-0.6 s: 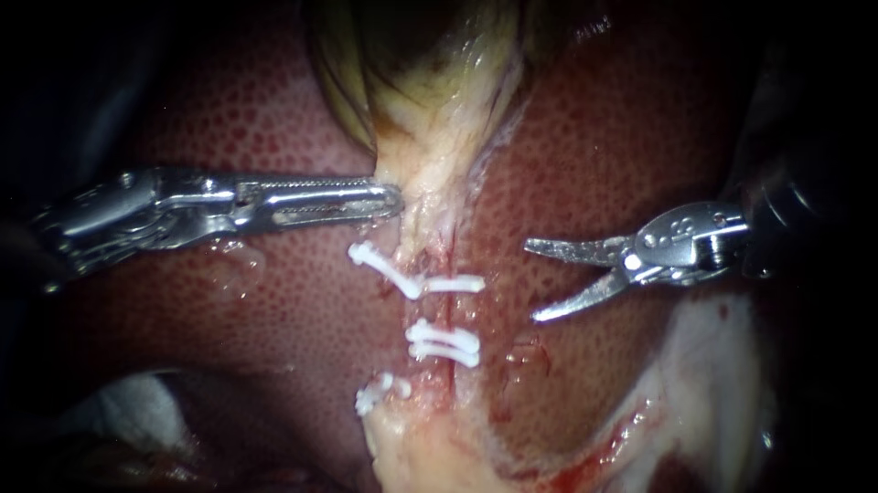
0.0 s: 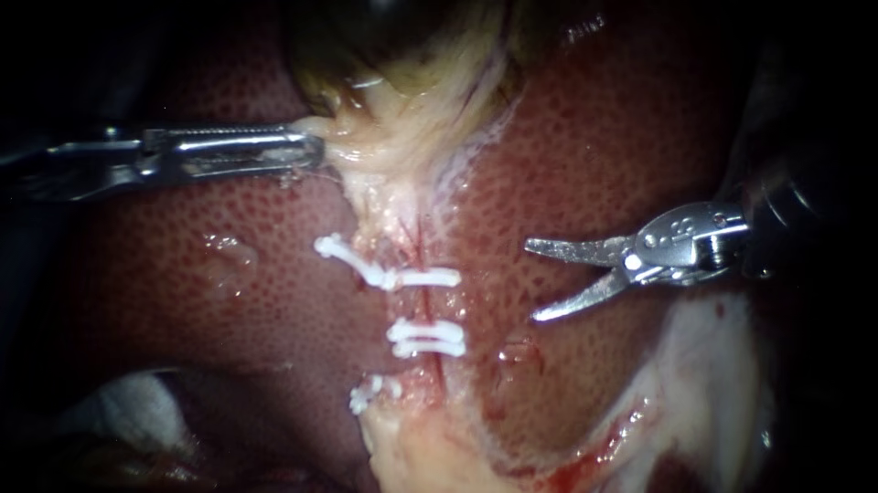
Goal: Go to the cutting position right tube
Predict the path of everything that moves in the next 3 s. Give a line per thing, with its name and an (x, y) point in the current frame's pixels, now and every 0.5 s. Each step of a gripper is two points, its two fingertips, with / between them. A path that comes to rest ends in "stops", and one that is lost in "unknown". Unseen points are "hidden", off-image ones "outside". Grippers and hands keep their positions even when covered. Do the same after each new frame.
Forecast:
thin reddish tissue tube: (428, 304) (423, 303) (417, 303) (417, 303) (416, 304) (411, 306) (407, 307)
white surgical clip: (423, 278) (416, 277) (410, 277) (412, 277) (412, 279) (408, 282) (405, 285)
white surgical clip: (425, 331) (421, 331) (417, 330) (417, 330) (416, 331) (411, 335) (407, 338)
right gripper: (525, 245)/(532, 318) (497, 259)/(501, 327) (468, 273)/(469, 337) (416, 286)/(397, 348) (392, 290)/(388, 351) (369, 294)/(367, 353) (351, 297)/(350, 355)

